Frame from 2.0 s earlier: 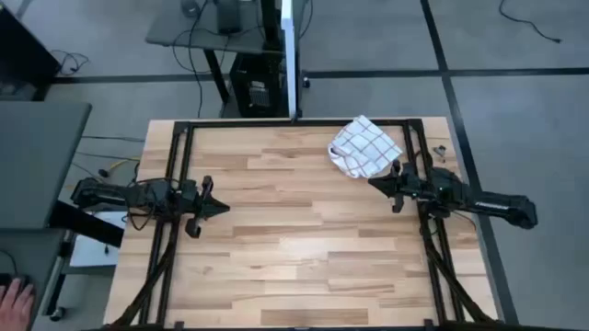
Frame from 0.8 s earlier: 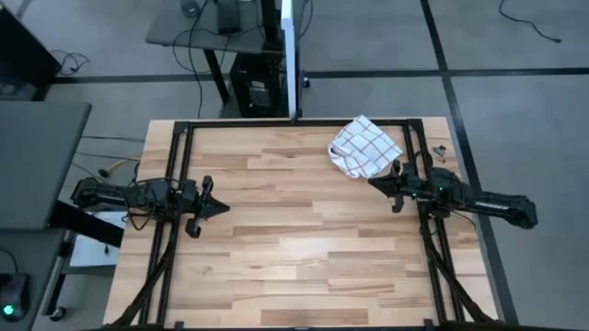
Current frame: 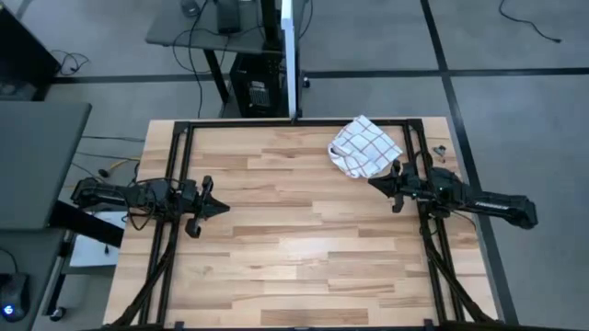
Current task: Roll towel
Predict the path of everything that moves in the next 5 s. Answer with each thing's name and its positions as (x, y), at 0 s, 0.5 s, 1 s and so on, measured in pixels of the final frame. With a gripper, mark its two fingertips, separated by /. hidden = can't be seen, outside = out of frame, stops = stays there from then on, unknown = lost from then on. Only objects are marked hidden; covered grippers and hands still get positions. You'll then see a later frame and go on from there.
white checkered towel: (364, 148) (364, 148) (364, 148) (364, 148) (364, 148) (363, 148) (363, 148) (354, 147) (350, 149) stops
robot's right gripper: (368, 181)/(368, 181) (368, 181)/(368, 181) (368, 180)/(368, 180) (368, 179)/(368, 179) (370, 168)/(370, 168) (366, 178)/(366, 178) (375, 177)/(375, 177) (351, 158)/(351, 158) (314, 180)/(314, 180) (350, 189)/(350, 189) (343, 187)/(347, 178)

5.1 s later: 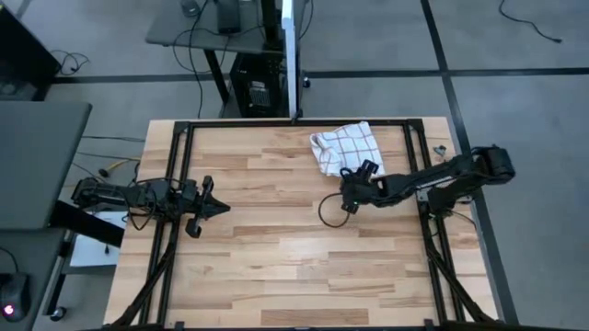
white checkered towel: (348, 151) (347, 151) (344, 153) (340, 162) (332, 176) (327, 183) (327, 183) (327, 183) (327, 184) (327, 186) (327, 191)
robot's left gripper: (230, 209)/(230, 210) (230, 209)/(230, 210) (230, 209)/(230, 210) (216, 165)/(216, 165) (260, 189)/(260, 189) (306, 196)/(308, 201) (318, 193)/(325, 201) (318, 182)/(325, 188) (310, 189)/(310, 190) (285, 170)/(285, 170) (283, 176)/(283, 176)
robot's right gripper: (343, 186)/(349, 175) (344, 172)/(348, 166) (339, 173)/(339, 173) (336, 176)/(336, 176) (320, 176)/(320, 176) (320, 182)/(320, 182) (321, 182)/(321, 182) (321, 185)/(321, 185) (322, 185)/(322, 185) (328, 178)/(329, 178) (336, 191)/(340, 178)

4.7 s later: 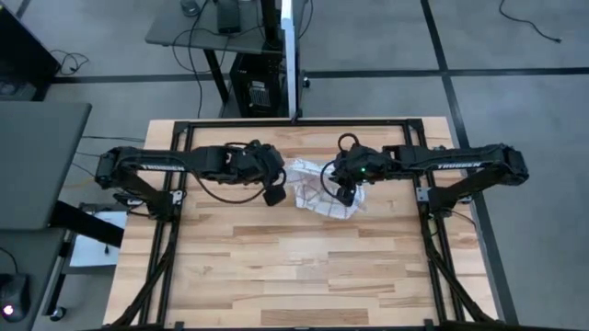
white checkered towel: (327, 188) (327, 194) (328, 194) (326, 192) (325, 188) (323, 183) (321, 169) (331, 136) (358, 129) (372, 139) (363, 146)
robot's left gripper: (283, 171)/(283, 171) (283, 177)/(283, 177) (283, 179)/(283, 179) (283, 179)/(283, 179) (282, 180)/(282, 180) (273, 167)/(273, 167) (269, 125)/(269, 125) (257, 79)/(257, 79) (245, 46)/(245, 46) (284, 120)/(287, 127) (326, 152)/(332, 161)
robot's right gripper: (329, 180)/(331, 176) (339, 214)/(342, 199) (329, 237)/(331, 223) (330, 232)/(333, 221) (339, 224)/(339, 223) (356, 190)/(357, 190) (365, 143)/(365, 143) (367, 96)/(367, 96) (377, 65)/(377, 65) (365, 93)/(365, 93) (362, 99)/(362, 99)

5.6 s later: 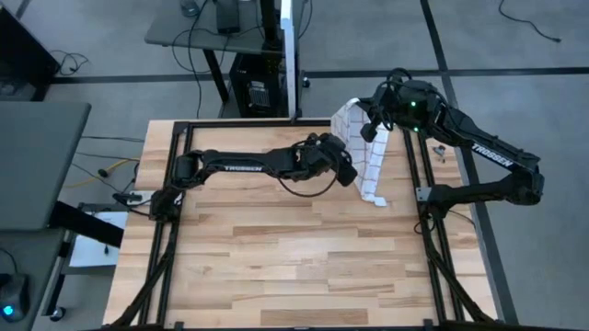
white checkered towel: (360, 147) (359, 147) (359, 147) (355, 150) (352, 156) (354, 156) (354, 156) (351, 157) stops
robot's left gripper: (341, 148)/(348, 155) (347, 144)/(355, 150) (334, 149)/(342, 155) (334, 167)/(340, 174) (331, 173)/(338, 178) (323, 171)/(328, 178) (282, 171)/(288, 177) (304, 184)/(309, 190) (303, 172)/(309, 177) (292, 178)/(299, 182) (298, 176)/(303, 181)
robot's right gripper: (356, 101)/(356, 101) (356, 101)/(356, 101) (355, 103)/(355, 103) (356, 109)/(356, 109) (336, 127)/(336, 127) (342, 123)/(342, 123) (342, 128)/(342, 128) (311, 131)/(311, 131) stops

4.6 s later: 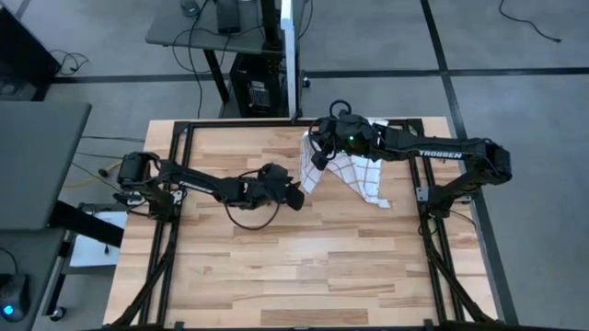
white checkered towel: (347, 157) (347, 157) (341, 155) (335, 153) (329, 151) (316, 141) (303, 140) (291, 144) (292, 122) (288, 125) (292, 173)
robot's left gripper: (295, 179)/(301, 183) (298, 177)/(303, 181) (301, 173)/(307, 176) (306, 177)/(306, 177) (266, 134)/(266, 134) (247, 119)/(247, 119) (239, 112)/(239, 112) (227, 119)/(227, 119) (224, 79)/(224, 79) (227, 97)/(227, 97) (239, 176)/(239, 176)
robot's right gripper: (310, 134)/(310, 134) (309, 134)/(309, 134) (309, 134)/(309, 134) (312, 134)/(312, 134) (348, 112)/(348, 112) (355, 109)/(355, 109) (361, 95)/(361, 95) (348, 118)/(348, 118) (352, 78)/(352, 78) (349, 100)/(349, 100) (342, 192)/(342, 192)

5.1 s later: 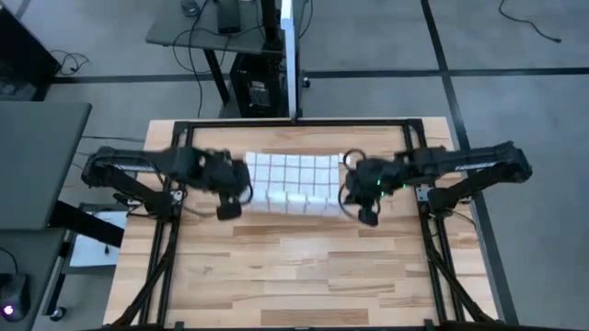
white checkered towel: (293, 185) (294, 201) (297, 214) (297, 214) (296, 215) (295, 216) (294, 217) (294, 220) (294, 222) (294, 225) (294, 227)
robot's left gripper: (241, 189)/(241, 189) (245, 223)/(245, 224) (253, 230)/(252, 239) (268, 222)/(268, 231) (269, 240)/(269, 248) (257, 266)/(257, 274) (276, 216)/(279, 222) (270, 236)/(274, 242) (268, 244)/(273, 249) (269, 273)/(273, 279) (261, 277)/(265, 284)
robot's right gripper: (344, 203)/(344, 203) (347, 238)/(348, 235) (348, 254)/(346, 243) (340, 240)/(339, 229) (336, 232)/(337, 223) (329, 239)/(331, 230) (326, 240)/(328, 231) (326, 237)/(327, 229) (325, 234)/(327, 225) (322, 232)/(323, 223) (317, 243)/(317, 233)

